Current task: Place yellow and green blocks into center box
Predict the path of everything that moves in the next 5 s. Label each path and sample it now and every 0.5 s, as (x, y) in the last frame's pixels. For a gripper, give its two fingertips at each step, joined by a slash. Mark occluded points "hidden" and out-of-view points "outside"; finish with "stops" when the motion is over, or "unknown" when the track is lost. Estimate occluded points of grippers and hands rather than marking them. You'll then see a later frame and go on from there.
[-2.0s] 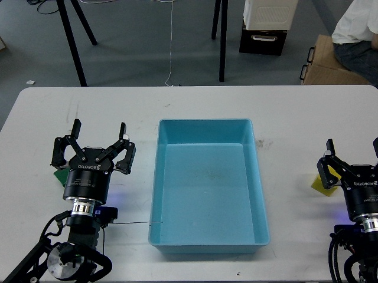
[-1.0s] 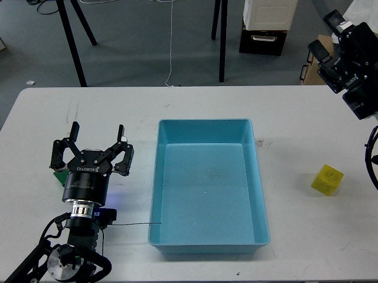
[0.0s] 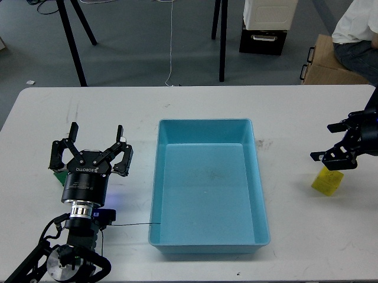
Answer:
yellow block: (327, 180) (327, 180) (327, 180) (326, 182) (296, 139) (232, 122) (199, 166) (196, 179) (195, 182) stops
robot's left gripper: (81, 124)/(122, 128) (81, 124)/(123, 128) (81, 126)/(123, 129) (79, 125)/(120, 128) (78, 124)/(119, 127) (77, 122)/(118, 125) (74, 121)/(115, 123) (73, 109)/(116, 114) (17, 56)/(66, 77) outside/(28, 43) (73, 58)/(55, 60)
robot's right gripper: (315, 163)/(331, 138) (327, 186)/(342, 162) (321, 190)/(335, 167) (319, 185)/(324, 178) (295, 117)/(298, 113) (215, 128)/(216, 123) (192, 182)/(191, 164) (199, 187)/(200, 155) (145, 108)/(163, 82) (97, 52)/(123, 41) (173, 13)/(178, 31)

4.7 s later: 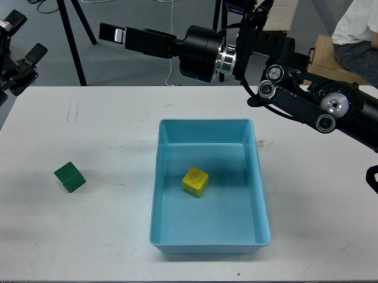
green block: (70, 177) (70, 177) (70, 177) (70, 177) (70, 177) (69, 175) (115, 150) (162, 125) (198, 138) (194, 160) (192, 169)
robot's left gripper: (30, 22)/(42, 49) (94, 102)/(70, 90) (95, 165)/(78, 139) (80, 175)/(62, 151) (77, 181)/(59, 159) (77, 173)/(69, 163) (75, 138)/(73, 134) (142, 104)/(140, 99) (220, 142)/(219, 135) (202, 165)/(201, 157) (200, 179)/(197, 153)
robot's right gripper: (107, 25)/(128, 33) (241, 13)/(236, 34) (344, 68)/(327, 91) (363, 81)/(345, 104) (363, 84)/(345, 107) (364, 86)/(346, 109) outside/(360, 114) outside outside outside outside

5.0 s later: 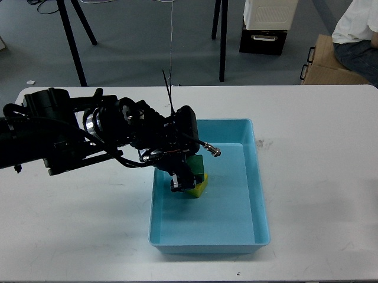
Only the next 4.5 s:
green block: (192, 169) (196, 169) (199, 169) (199, 167) stops
robot's left gripper: (200, 180)/(197, 153) (211, 178)/(207, 147) (209, 180)/(204, 149) (205, 176)/(201, 155) (204, 177)/(198, 148) (205, 177)/(198, 144) (229, 142)/(213, 112) (175, 47)/(171, 67) (85, 62)/(117, 88) unknown
robot's right gripper: outside outside outside outside outside outside outside outside/(356, 94) outside/(339, 95) unknown

